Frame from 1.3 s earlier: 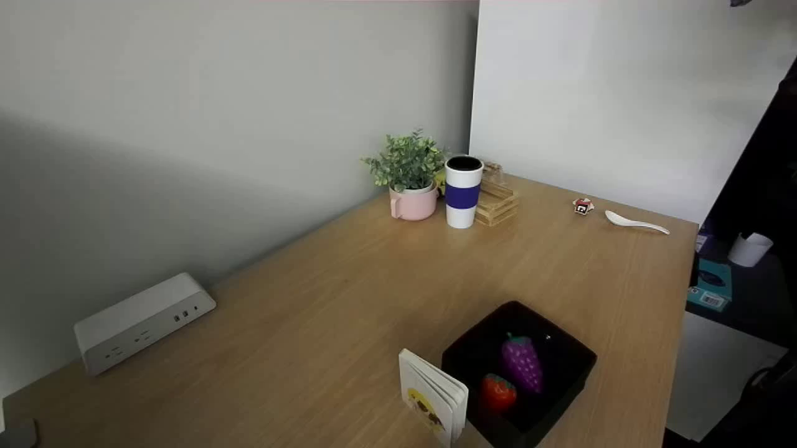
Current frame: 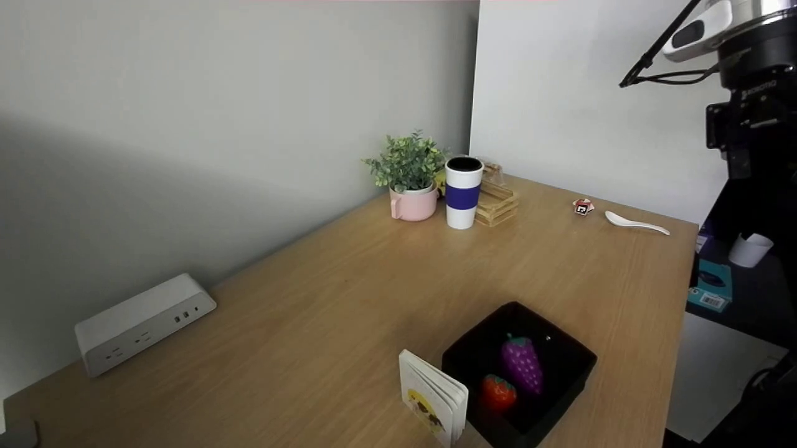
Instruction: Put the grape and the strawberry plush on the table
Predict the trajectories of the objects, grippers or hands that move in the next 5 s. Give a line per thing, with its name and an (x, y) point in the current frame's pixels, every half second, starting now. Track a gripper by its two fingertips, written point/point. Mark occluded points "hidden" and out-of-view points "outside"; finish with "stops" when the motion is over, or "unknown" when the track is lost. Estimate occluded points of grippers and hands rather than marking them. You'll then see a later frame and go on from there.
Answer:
gripper: (742, 177)/outside (724, 169)/(796, 160) (618, 189)/(655, 195) (614, 192)/(648, 198) (605, 201)/(639, 210) (546, 244)/(566, 262) (538, 268)/(535, 297) (539, 269)/(534, 298) (544, 298)/(538, 333) (542, 314)/(533, 354) (527, 316)/(518, 358)

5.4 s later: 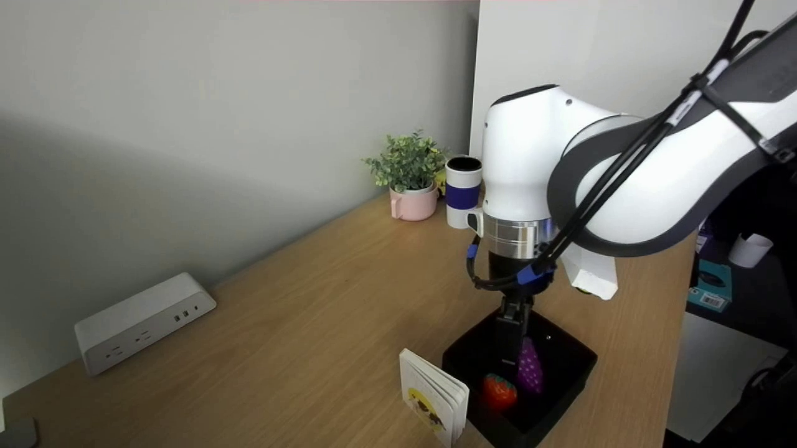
purple grape plush: (522, 363) (524, 363) (526, 362) (524, 360) (522, 357) (520, 336) (523, 310) (543, 288) (564, 293) (582, 314) (592, 324)
gripper: (521, 328)/(512, 370) (518, 333)/(507, 374) (516, 337)/(509, 366) (515, 337)/(510, 360) (510, 331)/(505, 355) (507, 309)/(500, 335) (512, 282)/(504, 307) (536, 264)/(527, 285) (559, 272)/(548, 289) (579, 296)/(568, 310) (589, 305)/(578, 320)

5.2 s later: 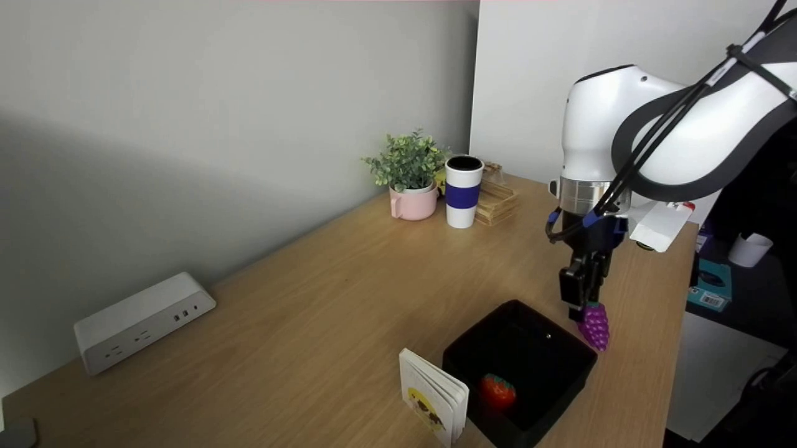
gripper: (589, 305)/(578, 320) (593, 296)/(574, 320) (587, 281)/(569, 312) (585, 260)/(568, 301) (551, 270)/(539, 316) (518, 288)/(509, 336) (504, 317)/(498, 370) (505, 338)/(502, 399) (521, 339)/(524, 399) (521, 342)/(530, 400) (512, 341)/(525, 395)

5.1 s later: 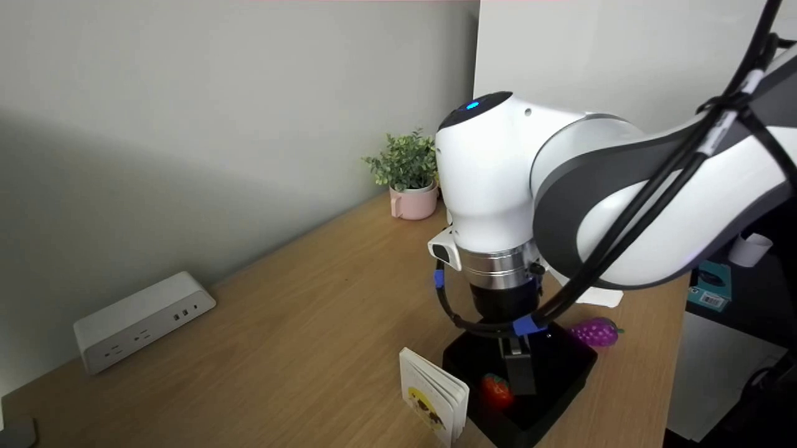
red strawberry plush: (497, 392) (497, 392) (497, 392) (495, 388) (492, 385) (492, 385) (492, 374) (495, 353) (499, 328) (535, 297) (568, 294)
gripper: (510, 341)/(523, 396) (492, 348)/(505, 403) (486, 354)/(500, 408) (482, 360)/(492, 401) (481, 365)/(487, 391) (481, 365)/(487, 391) (480, 356)/(486, 382) (485, 327)/(489, 353) (490, 308)/(492, 333) (529, 279)/(528, 298) (568, 279)/(566, 296)

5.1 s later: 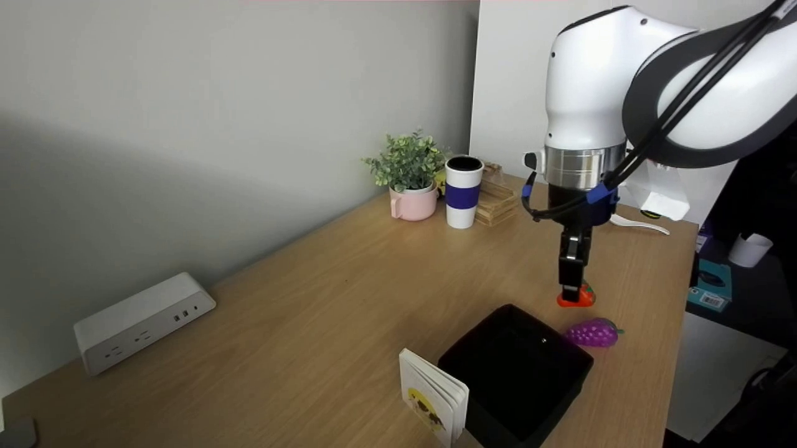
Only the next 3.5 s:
red strawberry plush: (575, 295) (554, 301) (532, 307) (526, 307) (519, 306) stops
gripper: (573, 282)/(571, 299) (573, 282)/(566, 299) (537, 295)/(526, 310) (527, 294)/(515, 308) (529, 284)/(509, 306) (546, 244)/(515, 278) (566, 246)/(535, 291) (568, 245)/(537, 290)

